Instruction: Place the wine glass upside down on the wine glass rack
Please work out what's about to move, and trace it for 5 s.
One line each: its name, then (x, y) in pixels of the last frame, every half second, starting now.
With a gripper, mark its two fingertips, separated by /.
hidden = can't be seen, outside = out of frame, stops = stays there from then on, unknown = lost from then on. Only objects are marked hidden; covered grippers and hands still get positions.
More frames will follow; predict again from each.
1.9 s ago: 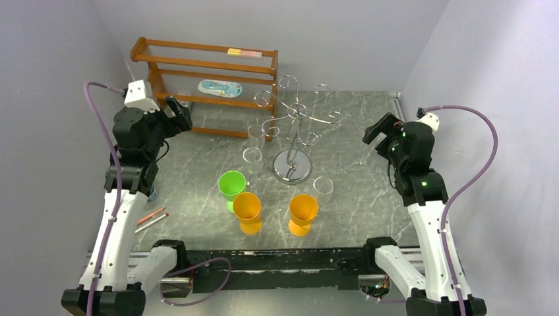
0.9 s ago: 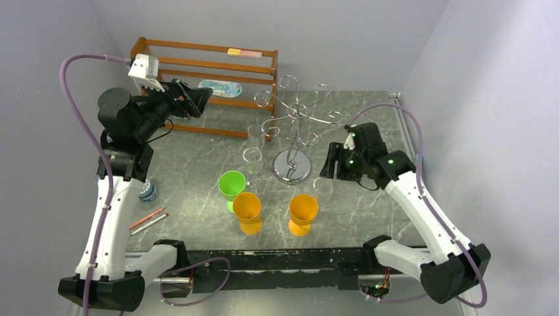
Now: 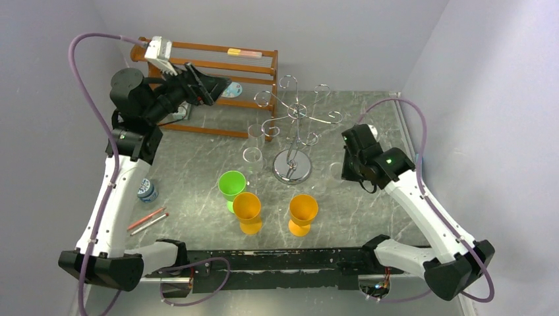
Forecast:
clear wine glass: (342, 170) (371, 135) (377, 75) (353, 74) (330, 74) (332, 75) (311, 60) (331, 73) (341, 80) stops
robot's left gripper: (212, 76)/(231, 80) (268, 78)/(282, 78) (289, 73)/(298, 67) (313, 69)/(317, 61) (319, 63)/(322, 57) (322, 56)/(323, 56) (306, 46)/(307, 46) (331, 59)/(331, 60) (351, 79)/(352, 80) (348, 75)/(349, 77) (351, 80)/(352, 82)
robot's right gripper: (347, 174)/(347, 174) (386, 139)/(386, 139) (393, 90)/(393, 90) (362, 84)/(362, 84) (351, 86)/(351, 86) (348, 86)/(351, 87) (359, 97)/(371, 98) (349, 64)/(359, 59) (350, 54)/(356, 60) (357, 65)/(365, 76) (347, 65)/(349, 68)

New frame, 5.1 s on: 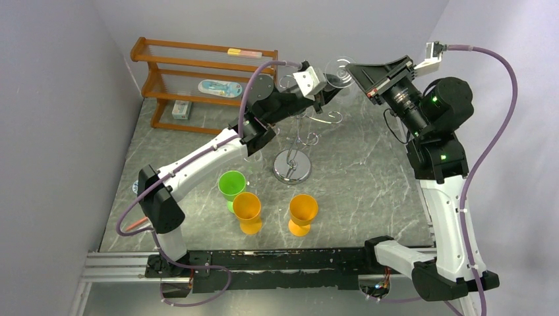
clear wine glass: (341, 85) (351, 79) (336, 77) (313, 90) (313, 98) (322, 99) (324, 97) (326, 93) (320, 94) (318, 98) (315, 101)
robot's left gripper: (351, 81)/(352, 83) (323, 62)/(341, 94) (273, 68)/(298, 86) (259, 82)/(286, 90) (258, 86)/(284, 93) (259, 93)/(285, 99) (256, 94)/(282, 99) (254, 93)/(280, 98) (254, 93)/(280, 98) (247, 92)/(273, 95) (236, 101)/(263, 104)
robot's right gripper: (348, 66)/(348, 67) (360, 62)/(360, 62) (339, 56)/(339, 56) (313, 68)/(313, 68) (312, 82)/(312, 82) (327, 80)/(327, 80) (323, 80)/(323, 80) (330, 72)/(330, 72) (319, 75)/(319, 75) (319, 70)/(327, 79) (330, 77)/(345, 88)

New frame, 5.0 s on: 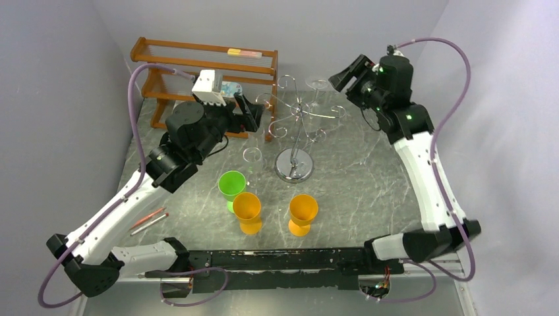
orange plastic goblet: (302, 214) (302, 214) (302, 214) (302, 210) (301, 199) (295, 178) (280, 161) (273, 142) (269, 118) (264, 112) (265, 106)
robot's left gripper: (236, 102)/(263, 105) (235, 113)/(261, 119) (233, 131)/(257, 132) (233, 144)/(256, 142) (230, 145)/(252, 141) (234, 163)/(252, 149) (244, 179)/(257, 159) (253, 162)/(259, 140) (231, 130)/(224, 112) (238, 100)/(233, 86) (238, 85)/(237, 81)
robot's right gripper: (332, 79)/(346, 90) (338, 168)/(355, 173) (326, 201)/(340, 206) (310, 209)/(320, 211) (320, 199)/(320, 199) (315, 177)/(315, 177) (299, 160)/(299, 160) (294, 146)/(294, 146) (290, 124)/(290, 124) (283, 117)/(283, 117) (282, 115)/(282, 115)

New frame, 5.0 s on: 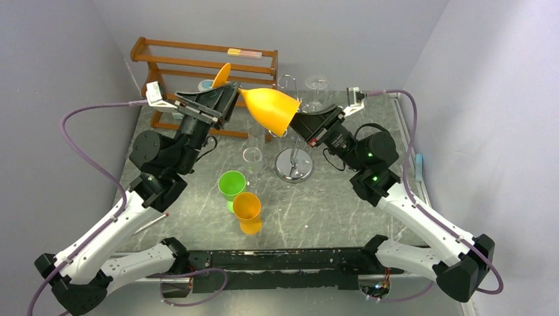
orange plastic goblet: (265, 106) (265, 106) (260, 111) (267, 120) (277, 131) (286, 140) (294, 149) (304, 158) (340, 158) (358, 146) (366, 111)
robot's left gripper: (237, 86)/(236, 81) (238, 78)/(238, 78) (245, 92)/(245, 92) (280, 117)/(280, 118) (280, 120)/(280, 121) (282, 123)/(282, 124) (286, 130)/(286, 132) (280, 135)/(285, 162) (270, 135)/(278, 165) (262, 127)/(276, 151) (260, 123)/(279, 140)
robot's right gripper: (282, 115)/(282, 115) (283, 119)/(285, 118) (306, 132)/(318, 126) (287, 127)/(299, 112) (290, 142)/(296, 124) (293, 112)/(298, 114) (291, 117)/(291, 117) (307, 138)/(307, 138) (341, 140)/(341, 140) (360, 124)/(360, 124) (371, 91)/(371, 91)

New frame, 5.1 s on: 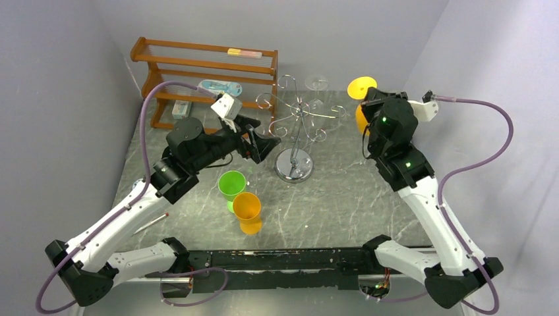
orange plastic goblet: (367, 107) (341, 107) (330, 118) (338, 125) (344, 124) (339, 125) (327, 129) stops
robot's left gripper: (260, 122)/(279, 139) (259, 117)/(280, 130) (256, 115)/(278, 127) (253, 114)/(276, 124) (251, 113)/(275, 121) (248, 113)/(272, 119) (245, 116)/(270, 122) (241, 142)/(262, 149) (240, 184)/(255, 197) (249, 202)/(263, 216) (259, 212)/(265, 217)
robot's right gripper: (372, 89)/(372, 89) (345, 89)/(345, 89) (334, 98)/(334, 98) (342, 105)/(342, 105) (349, 104)/(349, 104) (347, 103)/(347, 104) (346, 100)/(356, 114) (357, 126)/(371, 139) (336, 173)/(349, 186) (330, 182)/(341, 196) (325, 183)/(334, 196)

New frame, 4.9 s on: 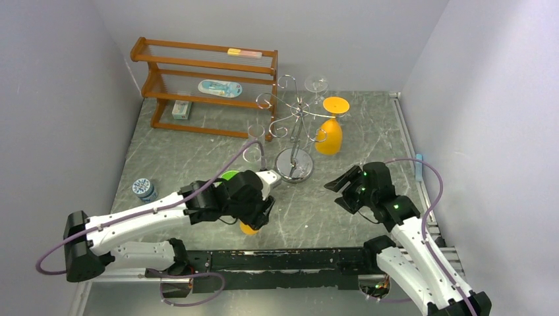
orange plastic goblet: (248, 212) (264, 203) (283, 183) (306, 175) (313, 173) (313, 172) (313, 176) (325, 172) (332, 165) (333, 160) (333, 165)
robot's left gripper: (257, 211)/(267, 221) (271, 210)/(271, 210) (282, 182)/(282, 183) (309, 182)/(309, 182) (318, 185)/(319, 185) (319, 184)/(319, 185) (307, 188)/(323, 200) (282, 186)/(302, 201) (281, 153)/(306, 164) (298, 135)/(317, 139) (323, 148)/(333, 145)
robot's right gripper: (326, 186)/(336, 199) (325, 182)/(333, 195) (325, 176)/(328, 194) (329, 170)/(328, 182) (326, 169)/(326, 175) (322, 166)/(322, 170) (325, 165)/(325, 165) (341, 153)/(341, 153) (347, 141)/(347, 141) (338, 140)/(338, 139) (333, 148)/(333, 148)

